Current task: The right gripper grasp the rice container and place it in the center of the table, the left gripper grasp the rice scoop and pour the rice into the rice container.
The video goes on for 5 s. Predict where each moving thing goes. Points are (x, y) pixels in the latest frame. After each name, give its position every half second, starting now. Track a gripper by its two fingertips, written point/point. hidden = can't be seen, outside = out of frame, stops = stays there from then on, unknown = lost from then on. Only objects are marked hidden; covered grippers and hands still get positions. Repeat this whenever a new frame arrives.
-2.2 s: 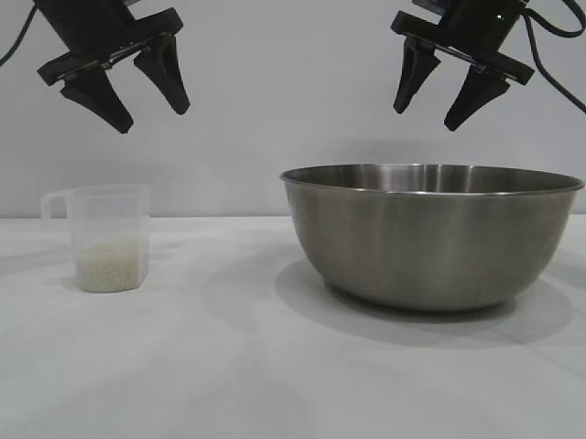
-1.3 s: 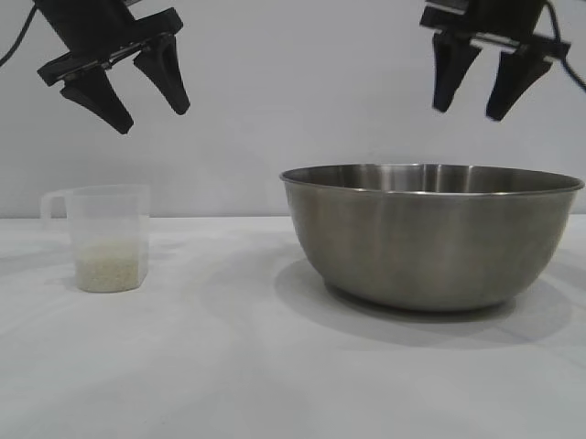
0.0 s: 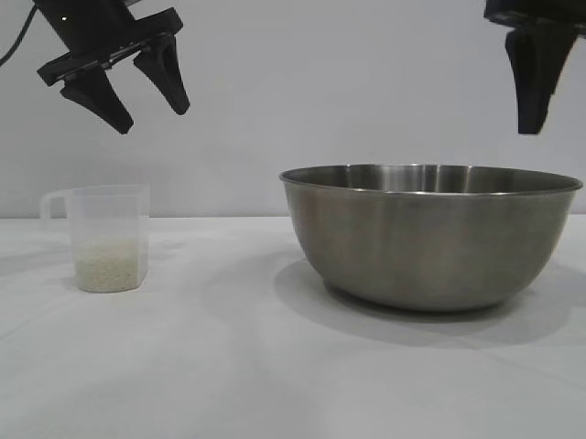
stainless steel bowl: (431, 235) (431, 235) (429, 235) (385, 238) (334, 243) (326, 244) stops
right gripper: (528, 133)/(584, 139) (521, 193)/(583, 202) (526, 222)/(564, 230) (501, 222)/(513, 225) (456, 219)/(478, 219) (458, 174)/(507, 177) (493, 93)/(560, 104) (553, 45)/(584, 55) outside outside outside

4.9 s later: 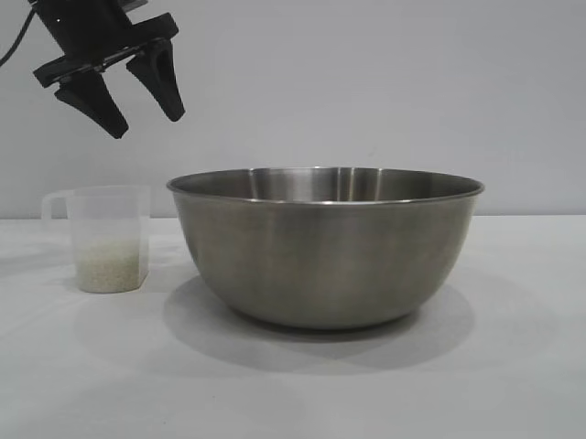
left gripper: (121, 136)/(179, 119) (121, 136)/(179, 119) (121, 136)/(179, 119) (121, 137)/(179, 120) (111, 111)/(168, 94) (29, 69)/(98, 61) (0, 21)/(65, 10) outside outside outside outside

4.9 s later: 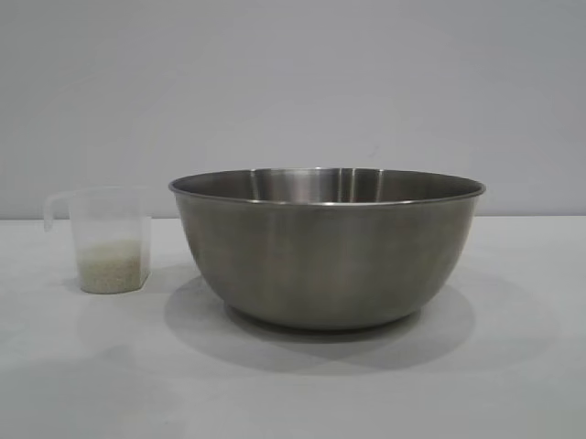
clear plastic measuring cup: (106, 237) (106, 237) (106, 237) (106, 237) (106, 237) (106, 237) (106, 237) (106, 237) (106, 237) (110, 229) (113, 206)
left gripper: outside outside outside (0, 203)/(5, 199) outside (0, 210)/(0, 194) (0, 206)/(28, 196) (26, 208)/(58, 202) (49, 212)/(66, 208) (62, 198)/(68, 195) (69, 172)/(75, 169)

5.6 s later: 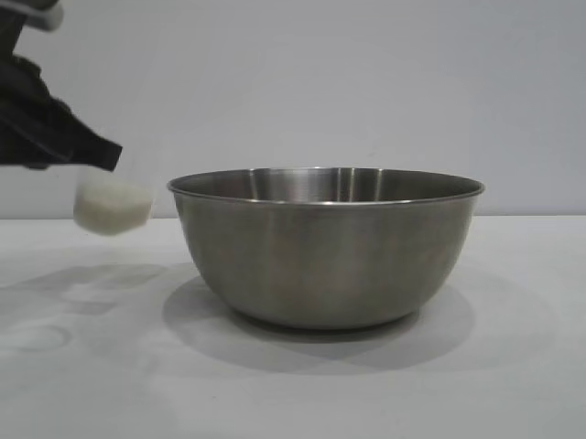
clear plastic measuring cup: (116, 179) (161, 113) (208, 59) (255, 36) (270, 43) (275, 45) (277, 46) (279, 45) (284, 45) (286, 43) (245, 23)
left gripper: (77, 141)/(83, 138) (129, 69)/(136, 67) (181, 15)/(189, 13) (241, 0)/(247, 0) (273, 0)/(279, 0) (291, 0)/(296, 0) (299, 0)/(303, 0) (303, 0)/(307, 0) (312, 0)/(315, 0) (303, 0)/(308, 0) (234, 0)/(241, 0)

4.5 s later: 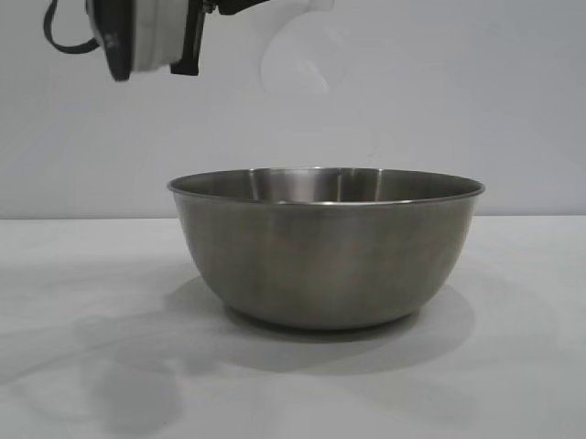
clear plastic measuring cup: (287, 44) (249, 23) (168, 23) (112, 80) (96, 138) (99, 211) (101, 227) (93, 238) stops
left gripper: (306, 0)/(310, 0) (238, 0)/(245, 0) (133, 0)/(139, 0) (68, 42)/(75, 39) (55, 99)/(61, 96) (59, 171)/(65, 169) (51, 198)/(62, 195) (18, 229)/(54, 223) (0, 229)/(33, 219) outside outside

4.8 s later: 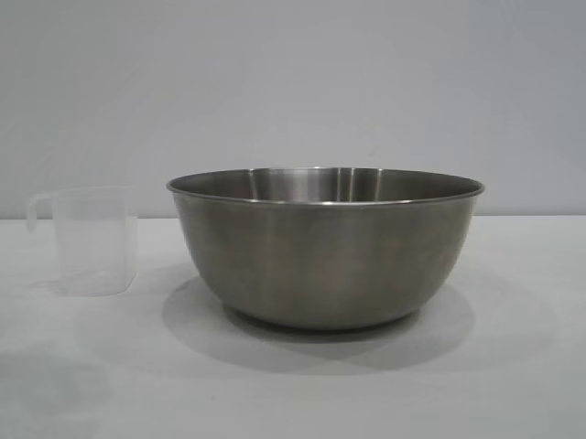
left gripper: outside outside (32, 211)/(82, 184) (2, 133)/(41, 117) outside outside outside outside outside outside outside

